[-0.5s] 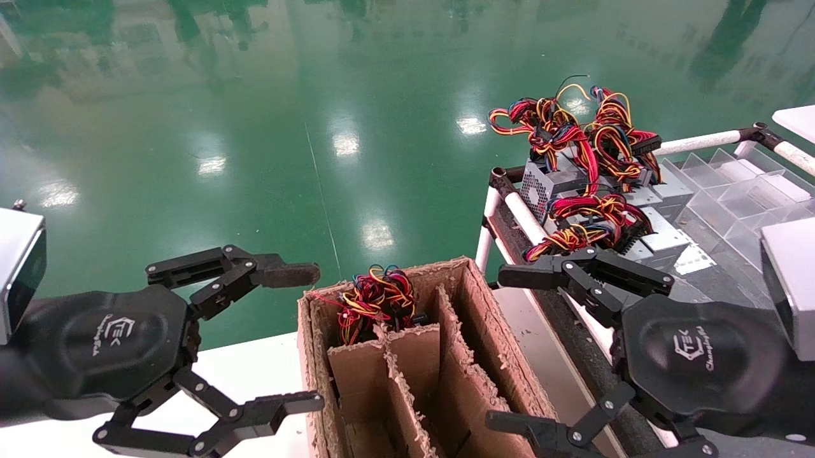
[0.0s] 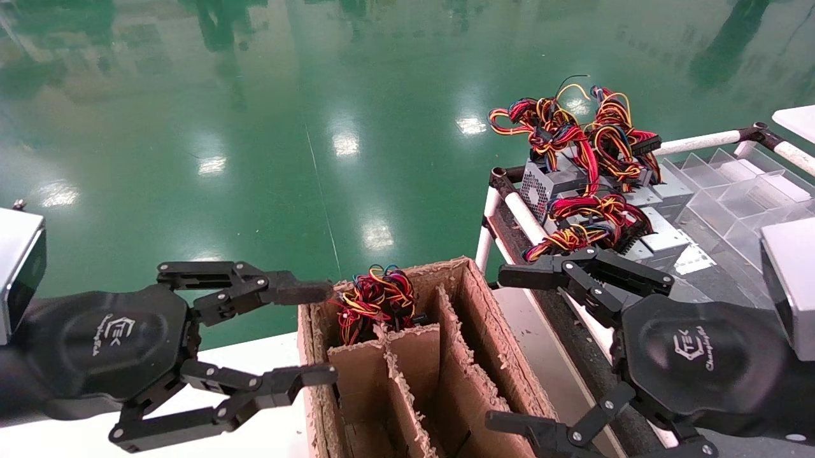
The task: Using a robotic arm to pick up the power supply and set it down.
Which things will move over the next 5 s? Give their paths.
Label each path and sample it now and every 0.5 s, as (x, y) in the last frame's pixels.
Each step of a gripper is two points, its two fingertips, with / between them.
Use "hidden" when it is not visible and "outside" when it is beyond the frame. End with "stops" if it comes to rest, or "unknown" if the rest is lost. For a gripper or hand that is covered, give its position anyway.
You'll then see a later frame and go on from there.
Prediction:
grey power supply with cables: (400, 323) (400, 323) (400, 323) (400, 323) (400, 323) (400, 323) (400, 323) (400, 323) (404, 319) (408, 315) (423, 274)
robot's left gripper: (327, 382)/(328, 287) (337, 350)/(337, 312) (339, 335)/(339, 326) (338, 342)/(338, 319) (331, 370)/(331, 295) (316, 400)/(319, 275) (309, 411)/(313, 269) stops
robot's right gripper: (491, 418)/(498, 302) (491, 418)/(498, 302) (491, 419)/(498, 303) (479, 388)/(492, 288) (448, 338)/(470, 267) (395, 313)/(423, 267) (387, 312)/(415, 272) (383, 304)/(407, 273) (391, 300)/(402, 285) (399, 278)/(403, 273) (418, 204)/(422, 200)

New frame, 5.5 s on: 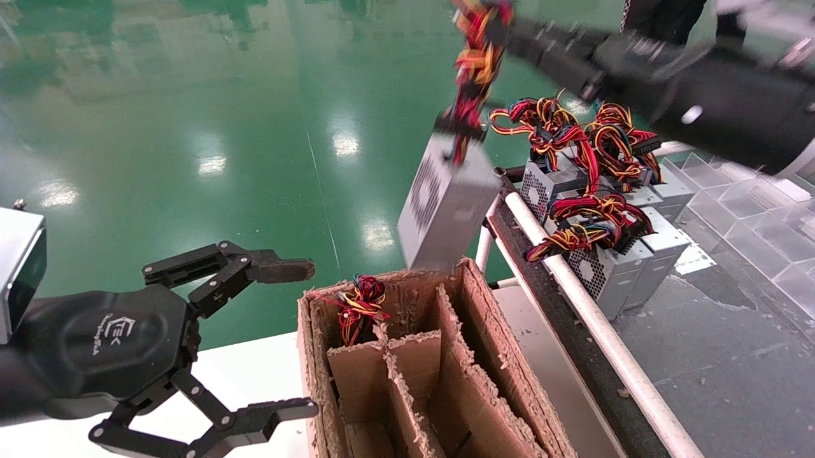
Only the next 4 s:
grey power supply with cables: (455, 176) (607, 108) (730, 70) (736, 151) (742, 232) (714, 232) (685, 233) (672, 235) (667, 239)
robot's right gripper: (488, 41)/(492, 38) outside outside outside outside (742, 127)/(747, 126) (705, 128)/(710, 127) (722, 114)/(733, 111) (721, 93)/(747, 85)

